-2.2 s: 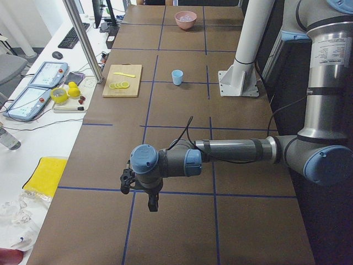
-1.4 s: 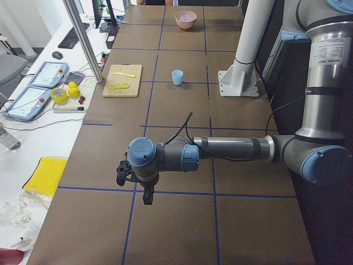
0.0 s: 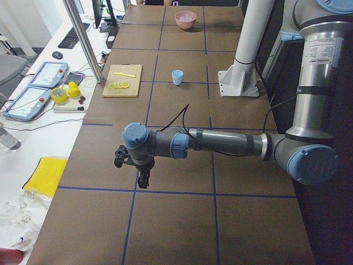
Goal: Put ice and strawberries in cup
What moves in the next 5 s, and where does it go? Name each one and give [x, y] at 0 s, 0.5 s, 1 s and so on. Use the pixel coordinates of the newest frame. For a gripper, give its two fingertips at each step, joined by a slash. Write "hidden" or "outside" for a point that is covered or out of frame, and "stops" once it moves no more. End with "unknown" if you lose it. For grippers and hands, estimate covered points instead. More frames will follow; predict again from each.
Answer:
first clear ice cube: [183, 19] [183, 19] [183, 19] [183, 19] [183, 19] [183, 19] [183, 19] [183, 19] [182, 17] [180, 15] [175, 15]
robot's right gripper: [171, 2]/outside [173, 8]/[170, 4] [176, 12]/[173, 8] [178, 15]/[174, 10] [179, 15]/[175, 11] [179, 16]/[175, 12] [179, 16]/[176, 13] [179, 16]/[176, 14] [179, 16]/[177, 15] [176, 10]/[175, 9] [173, 0]/outside

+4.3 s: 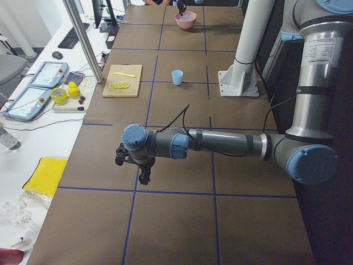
first clear ice cube: [181, 15] [177, 15] [172, 15] [167, 15] [168, 30] [170, 46] [172, 60] [174, 65] [176, 69] hidden hidden
robot's right gripper: [177, 13]/[176, 12] [175, 4]/[174, 3] outside [163, 11]/[163, 10] [168, 31]/[168, 30] [170, 48]/[170, 46] [170, 59]/[170, 58] [173, 67]/[173, 65] [174, 68]/[174, 66] stops

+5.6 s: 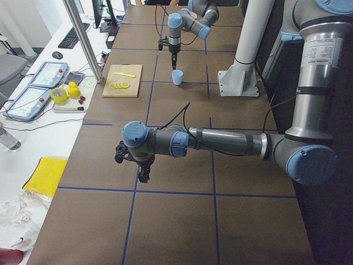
robot's right gripper: [172, 67]/[172, 62] [170, 51]/[170, 44] [171, 31]/[169, 24] [174, 16]/[171, 11] [178, 9]/[173, 4] [181, 6]/[176, 1] [182, 8]/[177, 3] [182, 10]/[178, 5] [183, 12]/[179, 9] [184, 14]/[180, 11] [184, 15]/[181, 12]

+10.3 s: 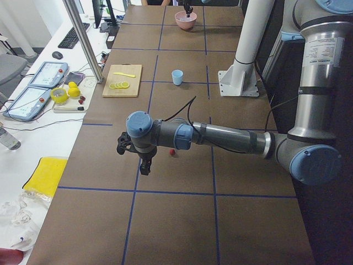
second clear ice cube: [189, 17] [184, 19] [179, 21] [177, 27] [178, 39] [179, 52] [179, 60] [180, 65] [180, 70] hidden hidden
robot's right gripper: [185, 14]/[183, 13] [181, 10]/[180, 9] [174, 13]/[173, 12] [173, 26]/[172, 24] [175, 40]/[174, 38] [175, 52]/[175, 50] [177, 59]/[177, 58] [177, 66]/[177, 64] [178, 68]/[178, 66] stops

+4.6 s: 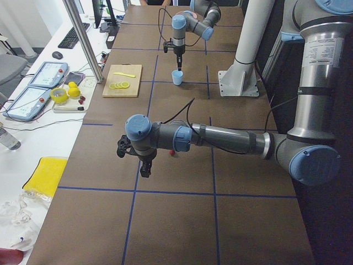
robot's left gripper: [149, 174]/[153, 155] [149, 173]/[153, 155] [148, 173]/[153, 154] [148, 173]/[153, 154] [148, 171]/[153, 152] [148, 170]/[153, 151] [150, 167]/[154, 148] [151, 162]/[156, 144] stops
robot's right gripper: [178, 69]/[178, 66] [178, 69]/[177, 64] [177, 67]/[176, 62] [172, 52]/[171, 46] [171, 33]/[170, 26] [172, 18]/[170, 12] [178, 9]/[174, 4] [181, 8]/[177, 3] [183, 11]/[179, 6] stops

